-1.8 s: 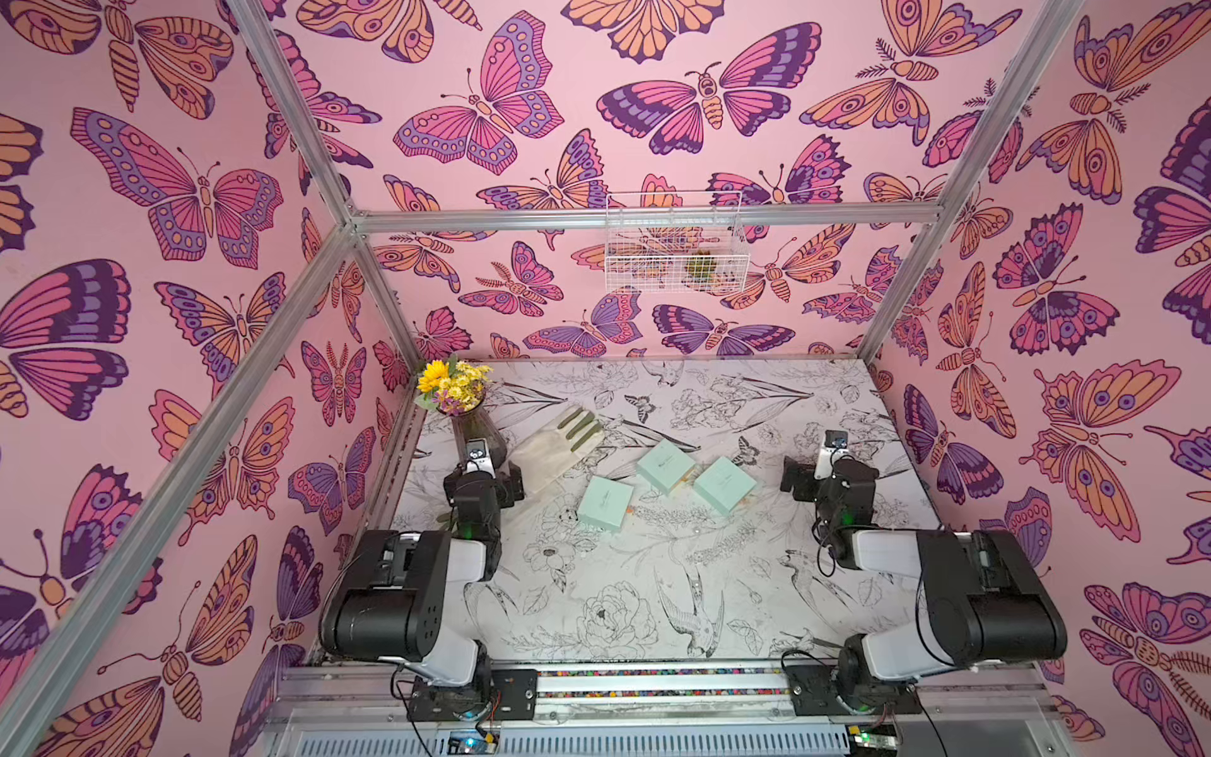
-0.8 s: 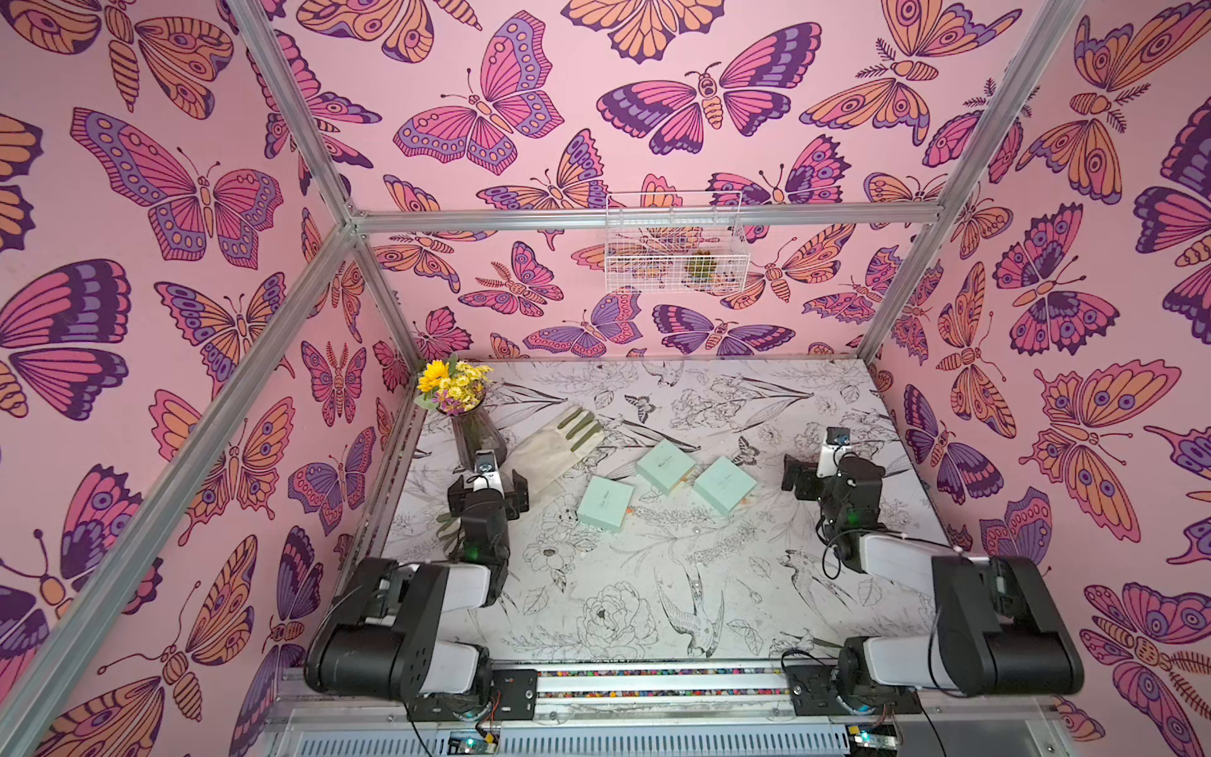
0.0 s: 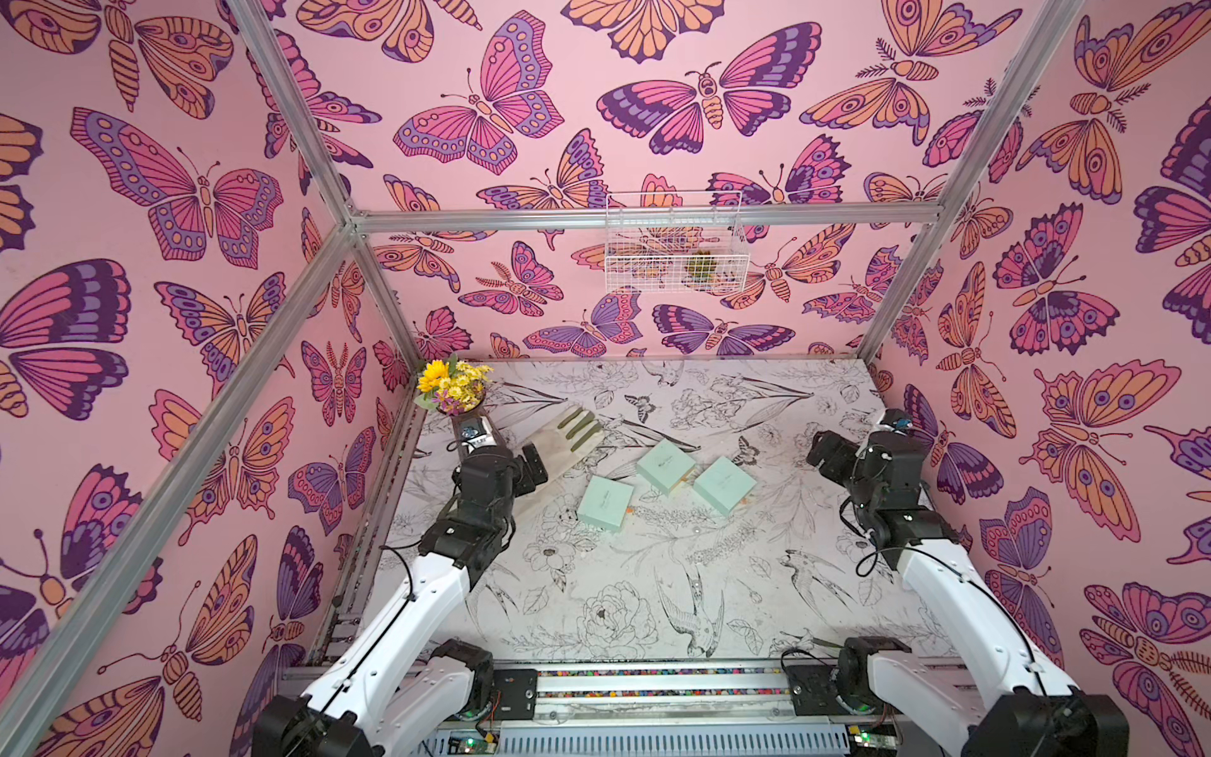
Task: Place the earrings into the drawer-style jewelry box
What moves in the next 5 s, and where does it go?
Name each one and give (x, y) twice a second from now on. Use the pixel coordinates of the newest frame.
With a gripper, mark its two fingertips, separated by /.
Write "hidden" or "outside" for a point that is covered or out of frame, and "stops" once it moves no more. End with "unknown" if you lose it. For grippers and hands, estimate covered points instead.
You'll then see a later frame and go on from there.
robot's left gripper: (484, 462)/(533, 446) (551, 492)/(593, 483) (574, 496)/(604, 489) (579, 499)/(602, 495) stops
robot's right gripper: (815, 436)/(856, 457) (698, 483)/(725, 484) (667, 504)/(683, 501) (653, 518)/(665, 514) (641, 518)/(649, 515) (634, 518)/(641, 515) (629, 518)/(635, 515) (626, 515)/(631, 513) (627, 516)/(627, 516) (631, 518)/(631, 518) (643, 523)/(643, 523)

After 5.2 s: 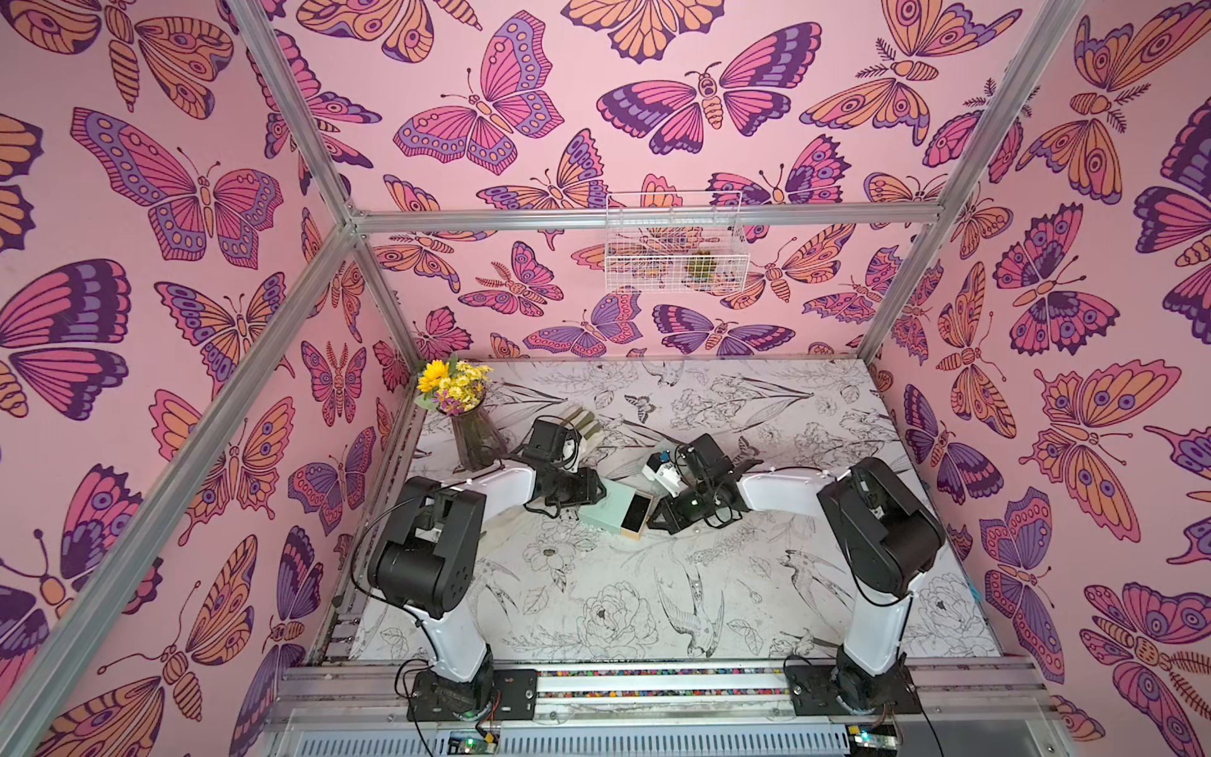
robot's left gripper: (586, 497)/(605, 494) (586, 497)/(605, 494) (586, 497)/(605, 494) (586, 497)/(605, 494) (581, 496)/(605, 493) (570, 476)/(608, 475) (590, 522)/(626, 524) (595, 519)/(630, 521) stops
robot's right gripper: (649, 525)/(649, 525) (658, 532)/(658, 532) (663, 535)/(663, 535) (663, 534)/(663, 534) (665, 537)/(671, 535) (704, 525)/(712, 522) (695, 529)/(705, 525) (679, 523)/(690, 518) (678, 526)/(689, 522) (680, 531)/(695, 525) (685, 537)/(700, 531)

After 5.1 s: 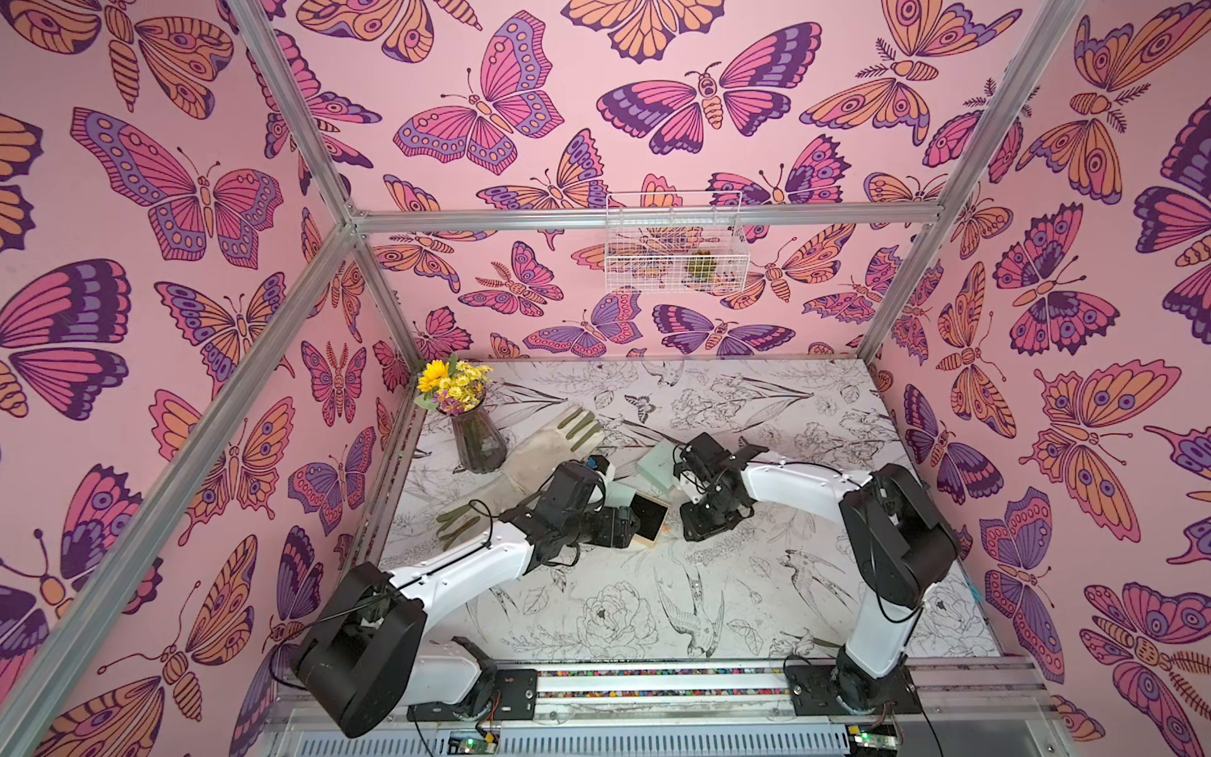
robot's left gripper: (605, 519)/(639, 523) (604, 517)/(638, 521) (603, 517)/(637, 522) (603, 517)/(637, 522) (603, 517)/(637, 522) (602, 507)/(637, 511) (610, 514)/(643, 518) (554, 539)/(586, 529) stops
robot's right gripper: (686, 539)/(700, 533) (690, 536)/(703, 529) (693, 534)/(703, 530) (693, 534)/(703, 529) (696, 533)/(702, 530) (693, 524)/(697, 521) (663, 531)/(665, 527) (657, 580)/(658, 575) (657, 586)/(658, 581) (659, 586)/(661, 577) (663, 586)/(666, 574)

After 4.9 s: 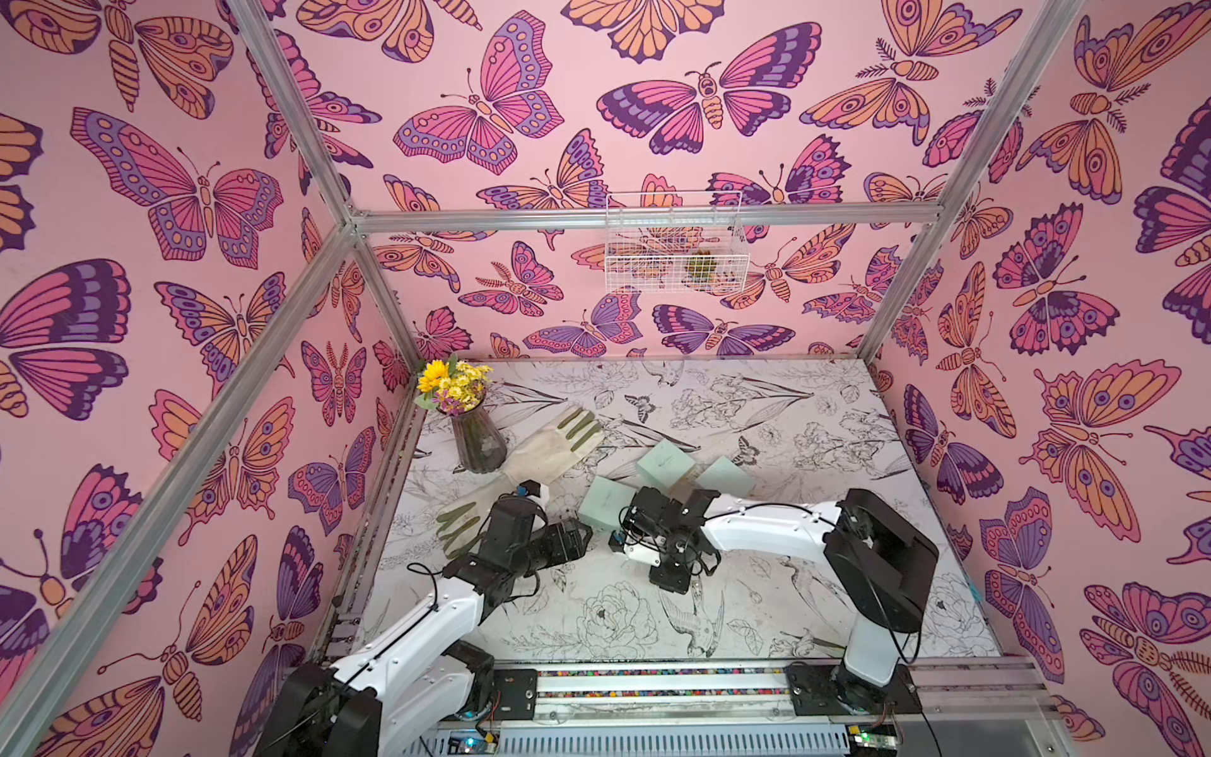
robot's left gripper: (559, 540)/(590, 530) (562, 542)/(593, 533) (564, 539)/(596, 531) (598, 562)/(630, 561) (596, 575)/(626, 571) (597, 574)/(625, 570) (598, 574)/(626, 569) (597, 573)/(626, 569) (597, 573)/(625, 569) (597, 574)/(625, 570) (588, 560)/(616, 555)

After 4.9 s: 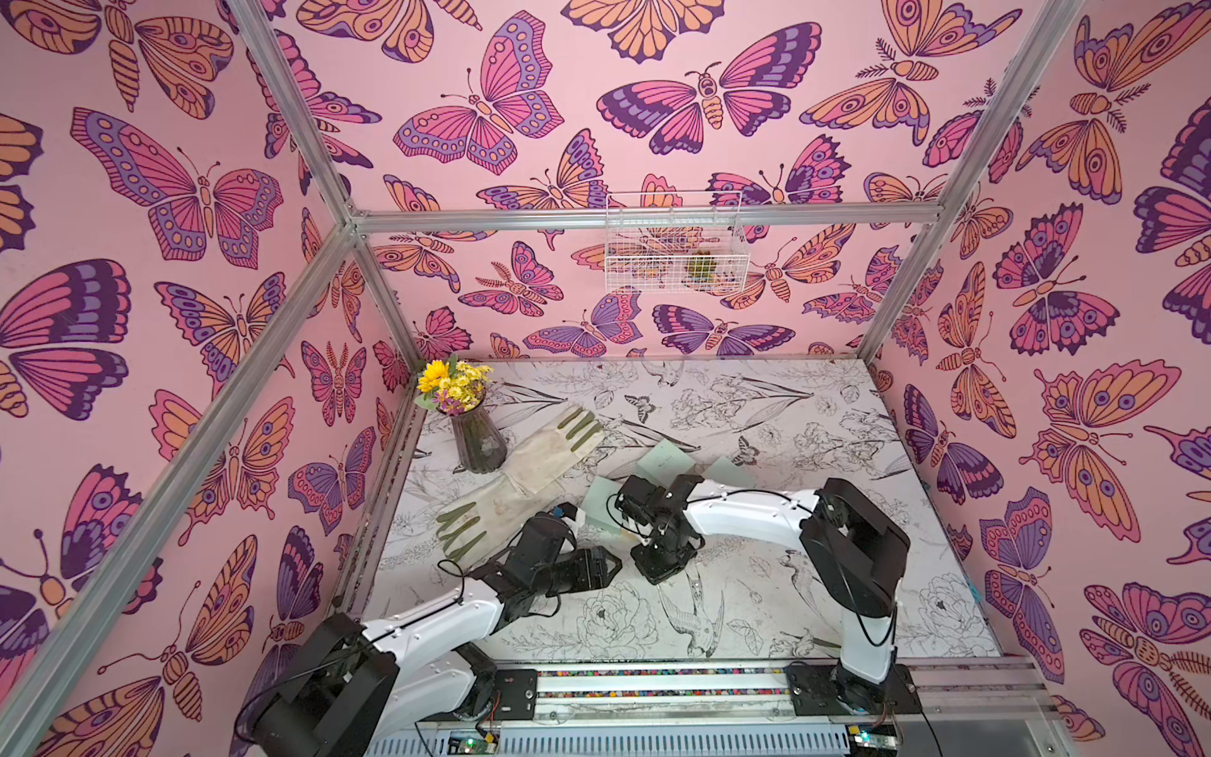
robot's left gripper: (591, 568)/(619, 563) (593, 524)/(622, 521) (590, 503)/(617, 498) (599, 500)/(626, 495) (604, 497)/(631, 492) stops
robot's right gripper: (650, 580)/(655, 578) (656, 539)/(660, 537) (641, 506)/(645, 503) stops

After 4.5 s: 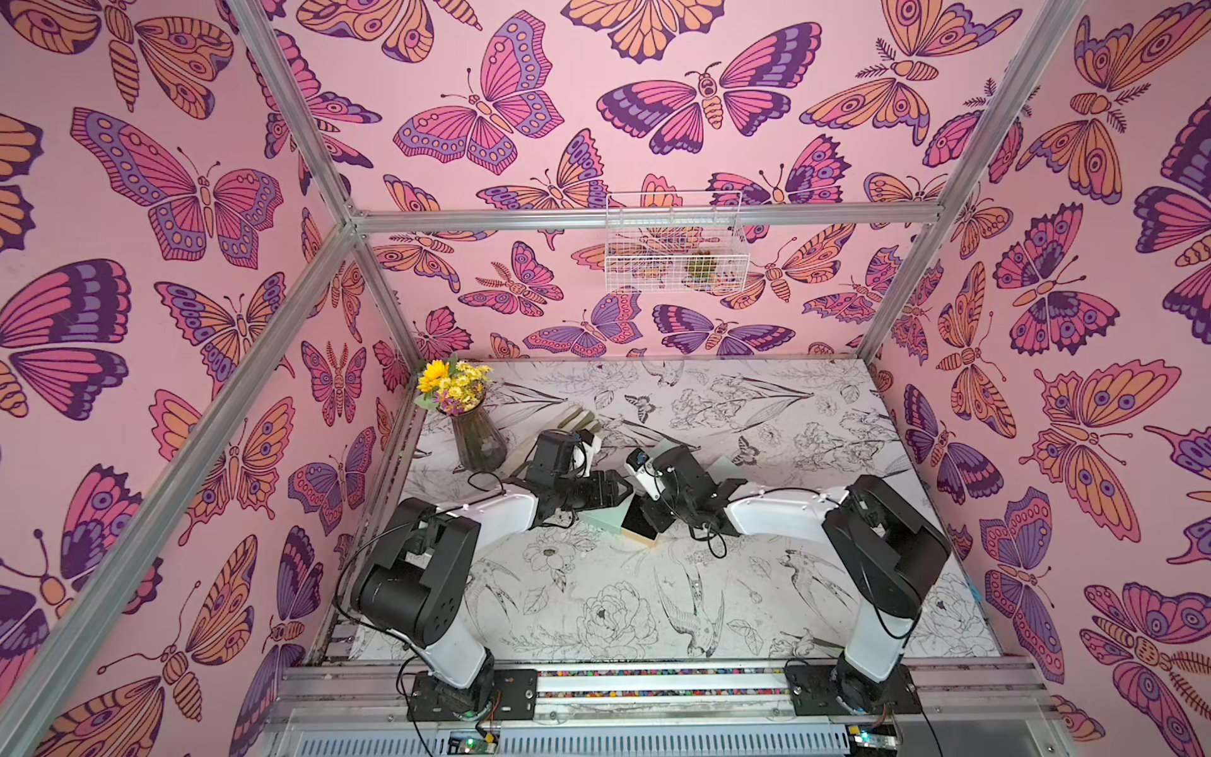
robot's left gripper: (608, 495)/(633, 490) (608, 494)/(633, 490) (608, 494)/(633, 490) (608, 494)/(633, 490) (608, 495)/(633, 490) (608, 495)/(633, 490) (608, 494)/(633, 490) (607, 495)/(633, 490) (616, 525)/(647, 528) (636, 571)/(667, 578) (640, 570)/(671, 576)
robot's right gripper: (641, 502)/(644, 498) (639, 503)/(642, 500) (637, 506)/(640, 503) (637, 505)/(640, 501) (637, 503)/(640, 499) (638, 509)/(641, 506) (636, 512)/(644, 503) (642, 499)/(652, 488) (681, 526)/(691, 522) (698, 574)/(705, 572) (689, 583)/(700, 580)

